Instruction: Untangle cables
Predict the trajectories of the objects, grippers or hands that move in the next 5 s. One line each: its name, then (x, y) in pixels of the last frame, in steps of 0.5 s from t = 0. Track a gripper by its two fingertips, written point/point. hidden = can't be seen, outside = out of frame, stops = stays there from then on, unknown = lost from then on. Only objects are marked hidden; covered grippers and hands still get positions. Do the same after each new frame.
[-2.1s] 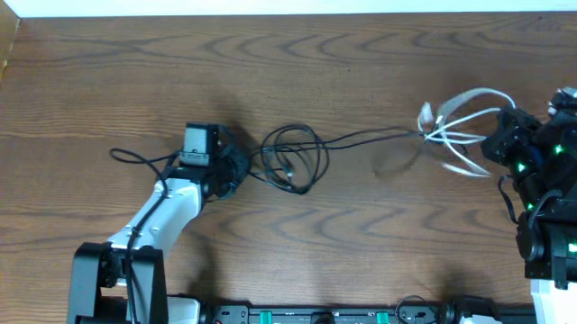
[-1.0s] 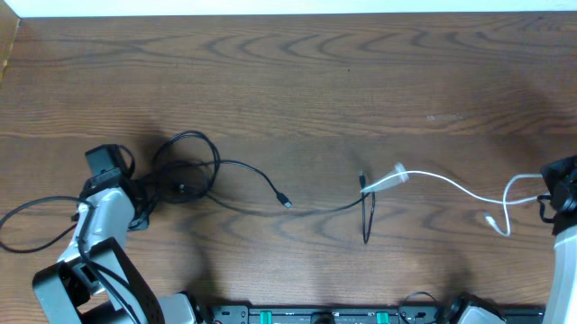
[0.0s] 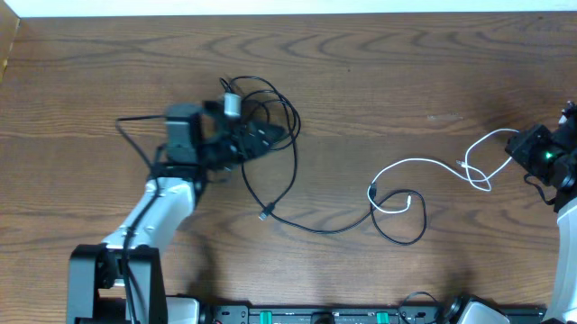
white cable: (446, 174) (446, 175) (447, 175) (445, 177) (440, 181) (434, 185) (463, 164) (544, 106) (567, 189) stops
long black cable: (311, 171) (311, 171) (311, 171) (304, 167) (288, 158) (271, 149) (263, 145) (268, 148) stops
robot's left gripper: (266, 140)/(286, 134) (322, 189)/(354, 195) (344, 189)/(378, 203) (359, 216)/(386, 231) (369, 211)/(371, 211) (307, 158)/(309, 158) (263, 143)/(277, 142) (250, 152)/(293, 152) stops
robot's right gripper: (515, 136)/(515, 136) (512, 140)/(512, 140) (511, 142)/(511, 142) (511, 142)/(511, 142) (508, 146)/(508, 146) (467, 145)/(467, 145) (473, 114)/(473, 114) outside outside outside outside

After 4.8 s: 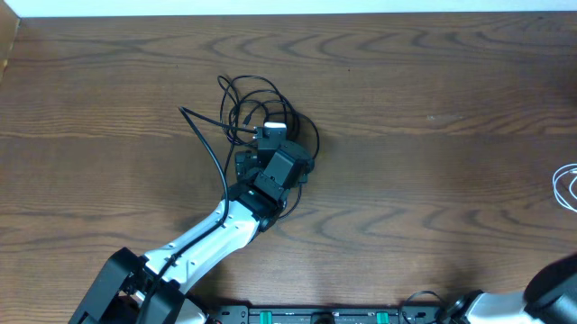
long black cable: (268, 148) (268, 150) (265, 142) (259, 118) (253, 94) (204, 117) (186, 134) (200, 141) (221, 144) (270, 153) (297, 157)
short black cable: (265, 133) (265, 133) (265, 133) (265, 133) (265, 133) (265, 133) (265, 133) (294, 130) (343, 124) (442, 131) (432, 129)
robot's left gripper: (252, 153)/(295, 154) (255, 148)/(298, 148) (258, 137)/(298, 130) (282, 139)/(284, 139) (235, 93)/(237, 92) (148, 116)/(150, 115) (112, 146)/(113, 144) (121, 147)/(123, 145) (101, 152)/(103, 150) (46, 162)/(48, 160) (159, 124)/(177, 111)
robot's right gripper: outside (500, 60)/(537, 83) (455, 91)/(490, 113) (451, 106)/(485, 127) (411, 110)/(446, 121) (315, 131)/(342, 127) (287, 120)/(318, 112) (289, 114)/(300, 110) (387, 112)/(387, 112) (494, 126)/(494, 126) (481, 123)/(481, 123)

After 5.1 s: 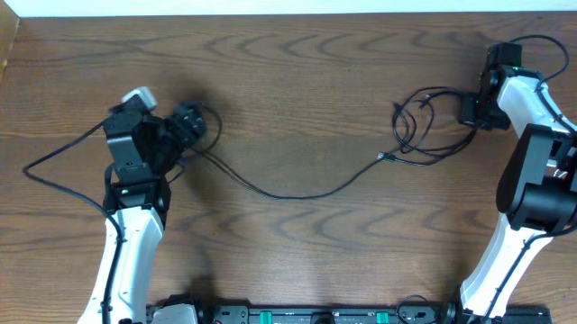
long black cable: (302, 157) (290, 157) (287, 157) (287, 157) (286, 157) (285, 157) (283, 156) (281, 151) (279, 137) (276, 145) (281, 141)
short black cable: (430, 129) (410, 128) (400, 129) (394, 130) (391, 131) (388, 131) (386, 131) (385, 128) (387, 115) (392, 125) (405, 127)
robot's left gripper: (176, 116)/(202, 100) (275, 117)/(306, 110) (356, 127)/(382, 120) (370, 126)/(394, 114) (357, 129)/(380, 114) (358, 130)/(379, 115) (365, 118)/(371, 114) (355, 80)/(355, 79) (313, 48)/(313, 48) (179, 52)/(180, 51) (213, 99)/(227, 85)
robot's right gripper: (475, 123)/(475, 123) (454, 124)/(454, 124) (439, 123)/(439, 123) (429, 125)/(429, 125) (429, 125)/(429, 125) (425, 127)/(425, 127) (424, 128)/(424, 128) (424, 128)/(424, 128) (424, 128)/(424, 128) (446, 133)/(446, 133) (452, 135)/(452, 135)

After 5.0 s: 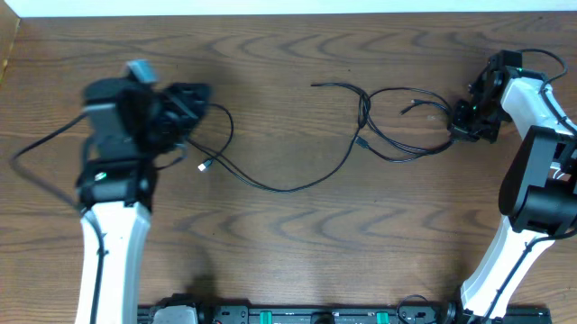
long black cable: (281, 141) (274, 142) (273, 142) (264, 141) (254, 140) (248, 140) (214, 152) (212, 153) (212, 153) (229, 151) (192, 144)
short black cable: (406, 127) (393, 128) (382, 132) (378, 130) (382, 124) (389, 117) (316, 141) (311, 142) (311, 142) (334, 152) (359, 156)
robot's left gripper: (206, 96)/(217, 84) (315, 112)/(345, 111) (345, 118)/(364, 122) (326, 114)/(328, 114) (248, 96)/(249, 95) (216, 97)/(218, 96) (209, 102)/(211, 101) (221, 107)/(222, 106) (222, 107)/(223, 106) (202, 104)/(203, 103) (113, 111)/(114, 110)
robot's right gripper: (453, 136)/(453, 136) (441, 137)/(441, 137) (420, 142)/(420, 142) (423, 148)/(423, 148) (442, 149)/(442, 149) (446, 126)/(446, 126) (435, 101)/(440, 102) (376, 134)/(387, 134) (359, 151)/(377, 154) (398, 165)/(398, 165) (476, 163)/(476, 163)

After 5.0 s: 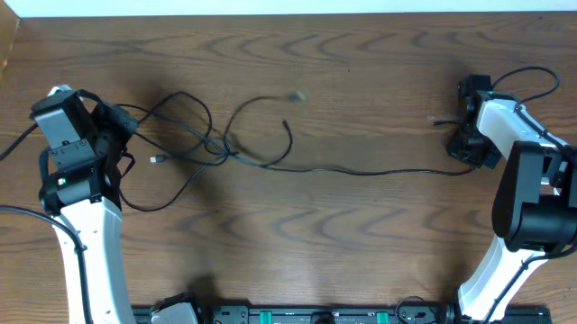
long black cable: (189, 144) (153, 144) (144, 167) (153, 162) (153, 162) (163, 164) (168, 165) (190, 159) (212, 153) (222, 153) (224, 153)
short black cable: (361, 157) (347, 153) (311, 173) (298, 176) (298, 176) (313, 177) (329, 176) (367, 162) (406, 148) (424, 137) (427, 135)
robot's left gripper: (115, 111)/(116, 109) (54, 121)/(55, 120) (114, 114)/(115, 113) (156, 100)/(157, 99) (157, 105)/(158, 103) (168, 105)/(169, 103) (174, 106)/(174, 105) (133, 121)/(133, 119) (171, 136)/(172, 134) (204, 143)/(208, 138) (206, 146)/(211, 139)
robot's right gripper: (476, 163)/(476, 163) (486, 161)/(486, 161) (455, 144)/(468, 149) (348, 136)/(383, 137) (248, 187)/(268, 155) (215, 222)/(229, 186) (236, 195)/(236, 195) (318, 164)/(318, 164) (352, 118)/(352, 118) (417, 99)/(417, 99) (444, 123)/(444, 123)

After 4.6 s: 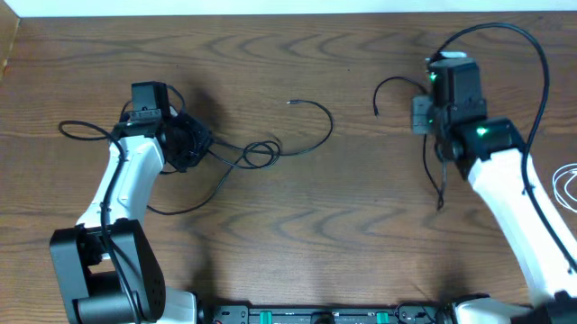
long black cable: (224, 153) (224, 153) (224, 153) (224, 153) (224, 153) (224, 153) (224, 153) (224, 153) (224, 153) (224, 152) (238, 141)
short black cable: (427, 135) (427, 135) (427, 135) (422, 140) (413, 147) (428, 139) (457, 123) (483, 108) (497, 101) (510, 94) (518, 90)
robot's left gripper: (206, 146)/(211, 139) (206, 146)/(211, 139) (207, 151)/(211, 146) (208, 152)/(211, 148) (208, 152)/(211, 148) (208, 152)/(211, 148) (208, 152)/(211, 148) (209, 151)/(210, 149) (210, 150)/(210, 149) (214, 151)/(215, 149) (290, 105)/(291, 104)
robot's right gripper: (434, 101)/(434, 101) (443, 123)/(443, 123) (429, 130)/(437, 131) (421, 128)/(438, 131) (412, 118)/(430, 120) (404, 130)/(428, 132) (427, 111)/(427, 111) (523, 89)/(523, 89) (564, 50)/(564, 50) (556, 33)/outside (469, 29)/(497, 47)

